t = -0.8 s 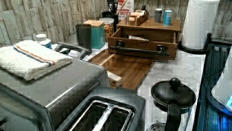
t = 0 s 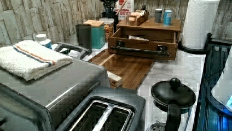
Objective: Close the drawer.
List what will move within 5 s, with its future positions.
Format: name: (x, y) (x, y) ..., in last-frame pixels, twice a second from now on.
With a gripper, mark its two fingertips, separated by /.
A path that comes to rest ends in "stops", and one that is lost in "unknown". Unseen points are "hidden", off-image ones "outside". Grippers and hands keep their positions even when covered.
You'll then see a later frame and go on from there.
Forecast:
wooden drawer with black handle: (144, 43) (144, 43) (144, 43) (144, 43) (144, 43) (144, 43) (144, 43) (145, 40) (147, 37) (148, 35) (148, 35)
black robot gripper: (109, 20)/(111, 19) (111, 29)/(113, 28) (114, 39)/(115, 38) (116, 49)/(118, 48) (125, 61)/(127, 60) (131, 66)/(133, 65) (137, 64)/(138, 63) (141, 57)/(143, 56) (137, 52)/(138, 51) (138, 50)/(140, 49) (139, 48)/(140, 48)

